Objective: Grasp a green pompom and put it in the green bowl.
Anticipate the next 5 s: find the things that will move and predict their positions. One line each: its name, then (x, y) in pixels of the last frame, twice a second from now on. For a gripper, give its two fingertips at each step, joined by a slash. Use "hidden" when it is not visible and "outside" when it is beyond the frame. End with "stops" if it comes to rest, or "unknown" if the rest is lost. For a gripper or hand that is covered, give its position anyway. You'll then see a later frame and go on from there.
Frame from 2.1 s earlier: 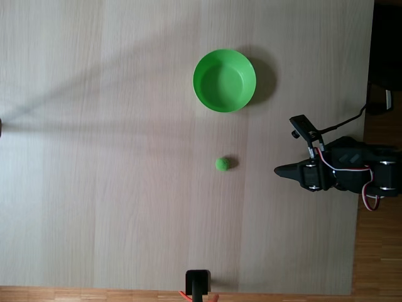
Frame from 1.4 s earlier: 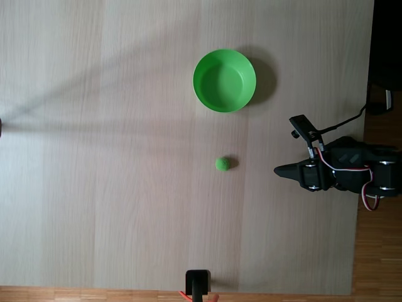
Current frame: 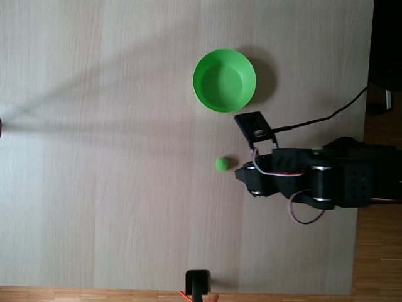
green pompom: (222, 164) (222, 164) (222, 164) hidden hidden hidden hidden hidden hidden (233, 114) (234, 97)
gripper: (238, 170)/(238, 170) (232, 168)/(216, 172) (231, 167)/(208, 173) (231, 166)/(208, 172) (232, 160)/(209, 164) (232, 160)/(209, 164) (232, 160)/(210, 164) (232, 160)/(222, 162) (229, 155)/(227, 155) (230, 110)/(228, 109) (230, 85)/(224, 84)

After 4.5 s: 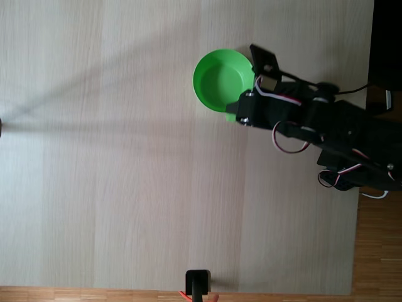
green pompom: (233, 114) (234, 97) (236, 80) (236, 76) stops
gripper: (230, 110)/(228, 109) (230, 85)/(224, 84) (231, 89)/(210, 84) (239, 138)/(238, 138) (262, 159)/(262, 159) (267, 165)/(267, 165) (269, 164)/(269, 164) stops

